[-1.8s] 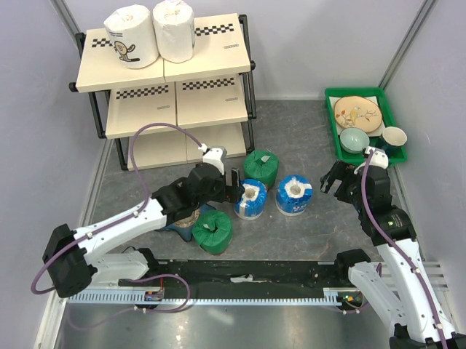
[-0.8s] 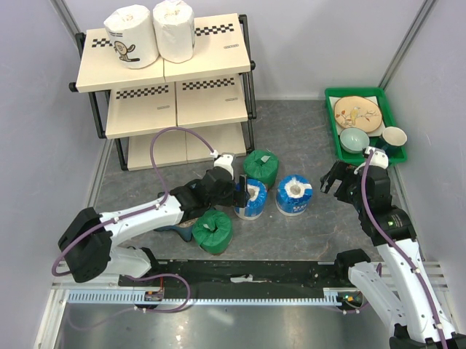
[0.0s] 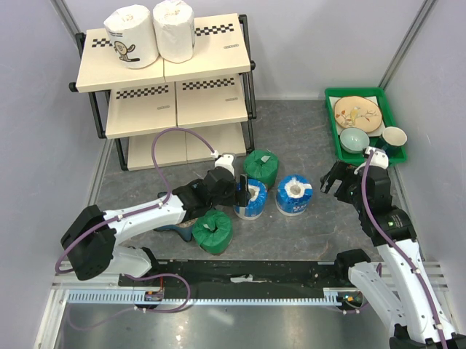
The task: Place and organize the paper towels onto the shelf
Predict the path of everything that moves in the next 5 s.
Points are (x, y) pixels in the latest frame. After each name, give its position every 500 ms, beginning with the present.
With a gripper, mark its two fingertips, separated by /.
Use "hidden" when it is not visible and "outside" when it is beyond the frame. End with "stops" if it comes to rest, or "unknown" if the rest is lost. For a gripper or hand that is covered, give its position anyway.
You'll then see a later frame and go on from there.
blue-wrapped paper roll: (250, 199) (250, 199) (250, 199) (247, 201) (240, 182) (205, 149) (173, 124) (151, 107) (149, 103) stops
robot's left gripper: (229, 192)/(250, 195) (229, 193)/(249, 195) (232, 192)/(249, 194) (234, 192)/(245, 193) (224, 180)/(235, 181) (195, 144)/(207, 144) (147, 123)/(158, 118) (131, 112)/(142, 106) (131, 105)/(141, 99) (127, 101)/(145, 91) (122, 102)/(140, 91)

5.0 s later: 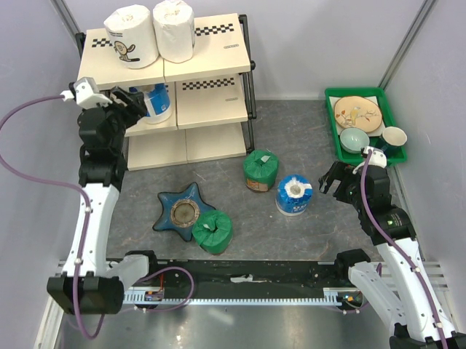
robot's left gripper: (123, 103)/(141, 93) (218, 154)/(236, 157) (241, 166)/(259, 169) (244, 159)/(263, 162) (273, 183)/(291, 191) (275, 187)/(293, 194) (274, 184)/(293, 189) (275, 185)/(293, 189) (264, 175)/(284, 179) (228, 181)/(248, 183) (202, 179)/(221, 180)
robot's right gripper: (321, 179)/(346, 187) (321, 179)/(346, 187) (320, 179)/(345, 187) (320, 179)/(345, 187) (325, 178)/(350, 186) (324, 178)/(349, 186) (324, 178)/(349, 186) (323, 178)/(348, 186) (310, 183)/(334, 190) (302, 188)/(324, 194) (299, 189)/(319, 195)

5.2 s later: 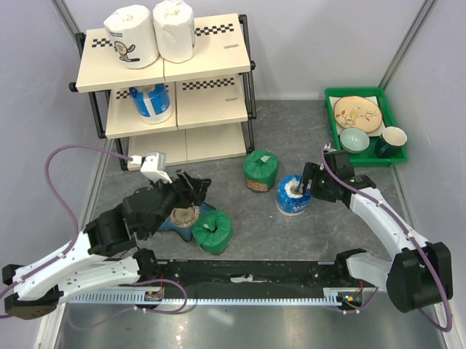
blue-wrapped paper roll: (293, 195) (283, 180) (269, 160) (241, 142) (214, 126) (200, 112) (194, 103) (194, 102) (192, 100) (190, 94) (193, 89)
robot's left gripper: (191, 179)/(210, 179) (169, 182)/(187, 180) (145, 175)/(164, 170) (129, 175)/(151, 170) (125, 162)/(151, 157) (118, 164)/(144, 159) (115, 167)/(141, 163) (114, 169)/(139, 164) (113, 171)/(138, 166) (112, 172)/(137, 166) (126, 174)/(151, 170)
robot's right gripper: (297, 191)/(316, 196) (297, 191)/(309, 193) (291, 164)/(301, 166) (253, 139)/(264, 139) (218, 126)/(230, 125) (205, 108)/(218, 107) (198, 99)/(211, 98) (199, 99)/(212, 99) (196, 98)/(212, 98) (192, 94)/(212, 93) (199, 107)/(220, 106)

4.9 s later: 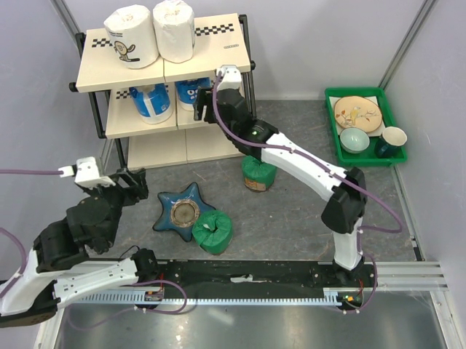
robot's left gripper: (120, 173)/(144, 168) (160, 158)/(186, 157) (144, 138)/(169, 134) (126, 133)/(149, 125) (123, 130)/(144, 119) (119, 130)/(139, 117) (121, 127)/(141, 115) (125, 123)/(145, 111) (128, 120)/(149, 109) (122, 118)/(143, 107) (113, 120)/(135, 108)
robot's right gripper: (196, 103)/(217, 102) (239, 137)/(261, 133) (277, 151)/(300, 148) (286, 160)/(309, 159) (291, 163)/(316, 161) (292, 165)/(317, 164) (292, 166)/(318, 165) (293, 166)/(319, 166) (293, 168)/(319, 167) stops

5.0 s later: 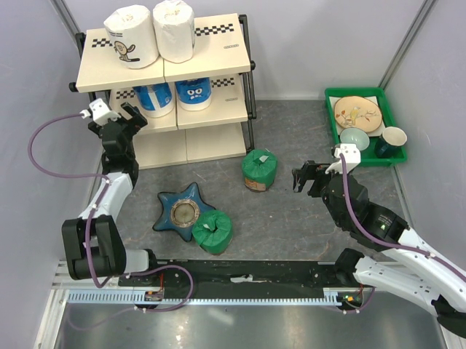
robot's left gripper: (113, 120)/(135, 108) (109, 115)/(131, 104) (111, 110)/(134, 101) (116, 107)/(139, 101) (119, 106)/(142, 100) (108, 110)/(131, 101) (119, 131)/(141, 122) (151, 152)/(172, 147) (209, 175)/(230, 175) (224, 166)/(245, 166) (235, 156)/(257, 156)
robot's right gripper: (294, 169)/(321, 169) (292, 170)/(320, 169) (291, 170)/(319, 169) (291, 171)/(319, 170) (291, 171)/(319, 170) (292, 171)/(319, 170) (282, 176)/(309, 174) (275, 177)/(302, 174) (289, 174)/(316, 175) (298, 176)/(326, 178) (302, 177)/(329, 180)

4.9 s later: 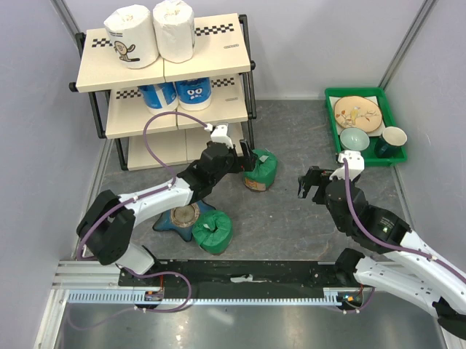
green-wrapped paper roll: (260, 171) (260, 171) (260, 171) (260, 171) (260, 171) (248, 169) (218, 157) (190, 151) (171, 146) (168, 142) (167, 140)
robot's left gripper: (234, 156)/(256, 156) (234, 160)/(256, 160) (237, 161)/(257, 160) (239, 162)/(254, 162) (243, 164)/(255, 164) (232, 163)/(240, 163) (188, 156)/(195, 153) (163, 156)/(169, 151) (155, 151)/(161, 146) (154, 148)/(159, 143) (153, 146)/(158, 140)

